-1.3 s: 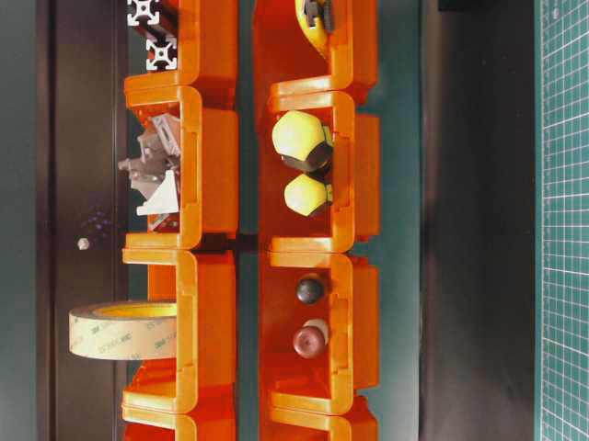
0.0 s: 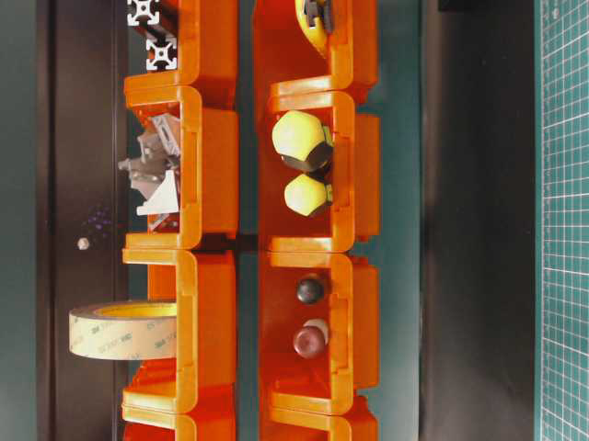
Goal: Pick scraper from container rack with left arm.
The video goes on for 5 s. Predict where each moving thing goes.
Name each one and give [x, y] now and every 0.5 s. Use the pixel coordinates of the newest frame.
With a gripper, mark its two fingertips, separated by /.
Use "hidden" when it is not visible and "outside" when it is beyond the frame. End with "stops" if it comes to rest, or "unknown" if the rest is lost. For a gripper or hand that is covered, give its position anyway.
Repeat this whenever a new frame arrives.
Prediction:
scraper with wooden handle: hidden hidden hidden hidden hidden hidden hidden hidden [314, 332] [407, 232] [441, 203]
black robot gripper: outside outside outside outside outside outside outside outside outside [361, 232]/[403, 254] [377, 216]/[421, 238]

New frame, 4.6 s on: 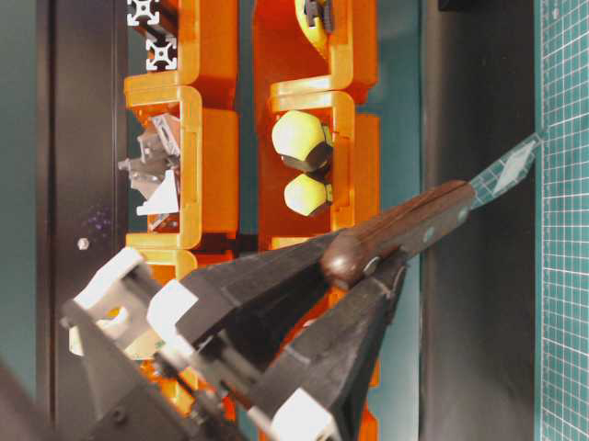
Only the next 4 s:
scraper with wooden handle: [421, 217] [445, 201] [505, 232] [544, 252] [560, 219] [574, 185] [583, 164] stops
black robot gripper: [361, 232]/[403, 254] [380, 214]/[426, 236] [397, 215]/[508, 269] [478, 307]/[579, 322] outside outside outside outside outside

